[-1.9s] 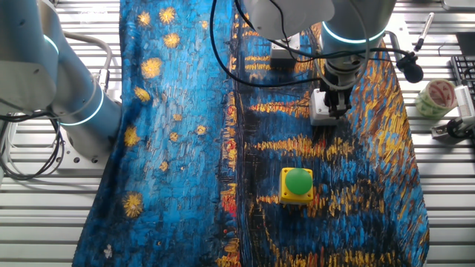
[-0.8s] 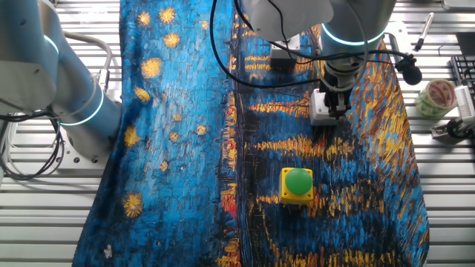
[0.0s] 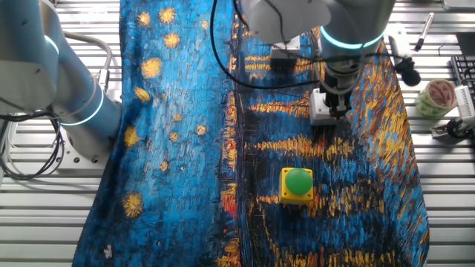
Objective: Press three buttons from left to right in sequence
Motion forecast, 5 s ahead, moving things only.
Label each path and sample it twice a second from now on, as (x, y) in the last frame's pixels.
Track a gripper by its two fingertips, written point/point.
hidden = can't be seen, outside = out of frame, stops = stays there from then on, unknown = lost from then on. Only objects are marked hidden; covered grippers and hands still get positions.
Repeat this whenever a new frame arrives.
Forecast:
gripper: (332, 100)/(335, 114) (333, 99)/(335, 113) (335, 92)/(337, 107) (331, 93)/(334, 107) (326, 91)/(328, 106) stops

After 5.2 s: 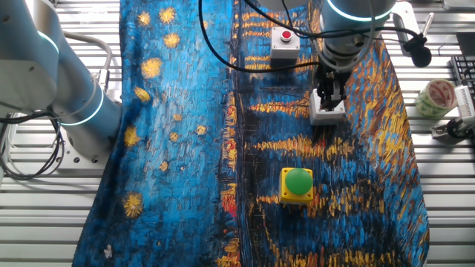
gripper: (322, 92)/(325, 107) (323, 92)/(325, 107) (321, 92)/(325, 107) (320, 92)/(326, 107) (321, 92)/(329, 106) (320, 93)/(328, 106) (321, 92)/(328, 106) (316, 94)/(323, 107) (309, 91)/(315, 104) (305, 78)/(309, 92) (300, 66)/(304, 79)

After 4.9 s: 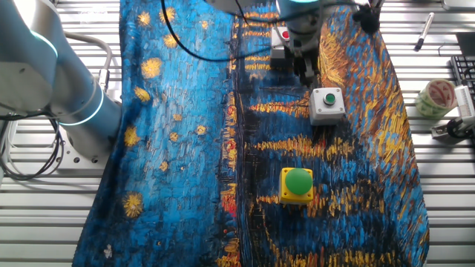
gripper: (301, 69)/(305, 82) (298, 59)/(301, 72) (297, 52)/(299, 65) (295, 51)/(298, 64) (295, 51)/(297, 63) (295, 50)/(298, 63) (295, 51)/(298, 64) (294, 51)/(299, 64) (294, 51)/(300, 63) (294, 51)/(299, 63) (290, 50)/(294, 63)

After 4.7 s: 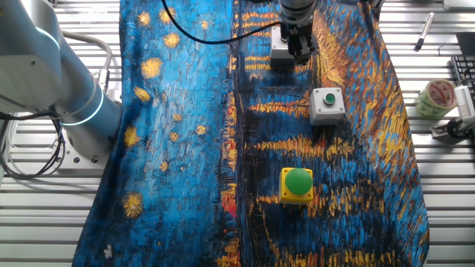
gripper: (294, 51)/(299, 64) (288, 49)/(292, 62) (286, 41)/(288, 53) (287, 35)/(289, 47) (288, 32)/(290, 44) (288, 32)/(289, 44) (288, 32)/(289, 44) (288, 34)/(289, 45) (288, 37)/(289, 43) (288, 36)/(289, 42) (288, 33)/(290, 45)

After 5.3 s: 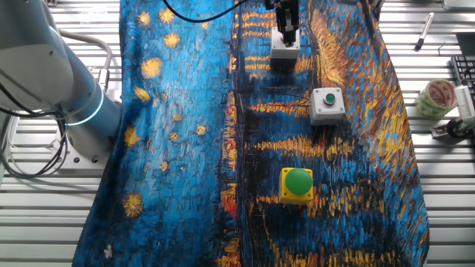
gripper: (287, 33)/(289, 45) (288, 34)/(290, 46) (288, 34)/(290, 46) (287, 35)/(289, 47) (287, 36)/(289, 48) (287, 37)/(289, 49) (288, 37)/(290, 48) (288, 32)/(290, 44) (288, 23)/(290, 35) (287, 18)/(290, 31) (286, 18)/(288, 30)

